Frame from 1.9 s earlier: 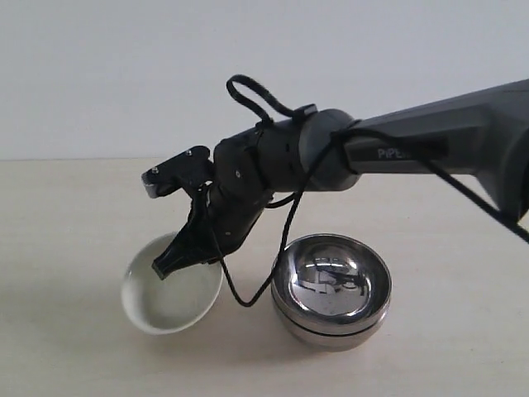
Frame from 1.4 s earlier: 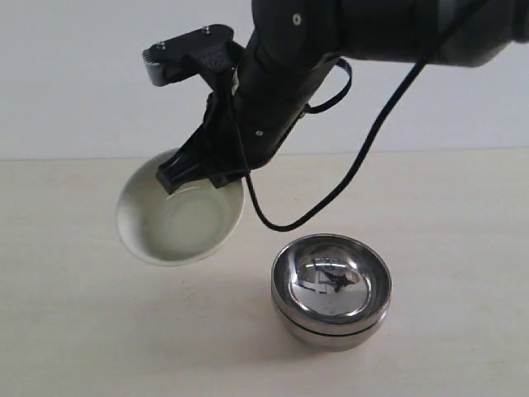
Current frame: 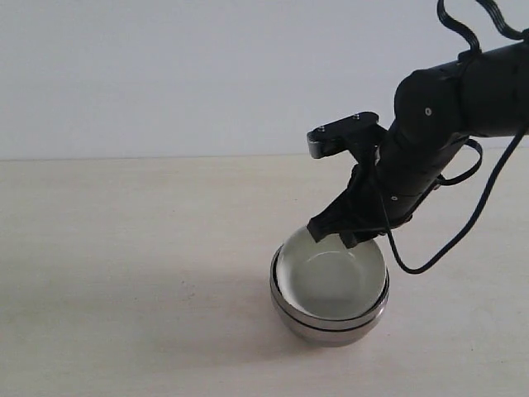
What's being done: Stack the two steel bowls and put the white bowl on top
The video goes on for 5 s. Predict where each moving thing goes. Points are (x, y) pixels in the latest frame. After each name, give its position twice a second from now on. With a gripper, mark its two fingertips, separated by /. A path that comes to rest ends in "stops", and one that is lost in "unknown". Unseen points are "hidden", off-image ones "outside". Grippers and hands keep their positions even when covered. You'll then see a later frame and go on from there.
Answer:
robot's right gripper: (343, 242)/(362, 234) (337, 224)/(364, 212) (338, 244)/(338, 244) (329, 233)/(329, 233) (323, 220)/(323, 220) (276, 268)/(276, 268) (277, 259)/(277, 259) (347, 247)/(347, 247) (378, 255)/(378, 255) (390, 263)/(390, 263) (370, 267)/(370, 267)

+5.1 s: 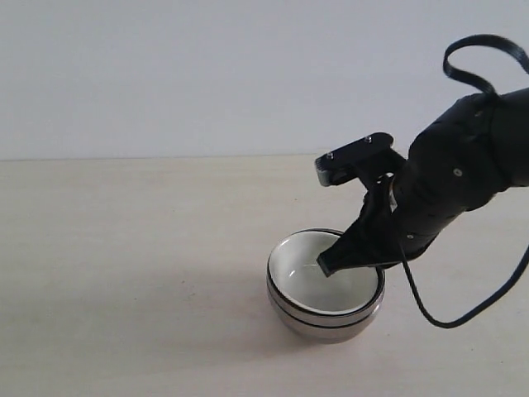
robot's right gripper: (369, 258)/(370, 258) (293, 257)/(293, 256) (282, 258)/(282, 258) (280, 260)/(281, 260) (273, 248)/(274, 248) (270, 235)/(271, 235) (303, 146)/(303, 146) (419, 118)/(419, 118) outside stops

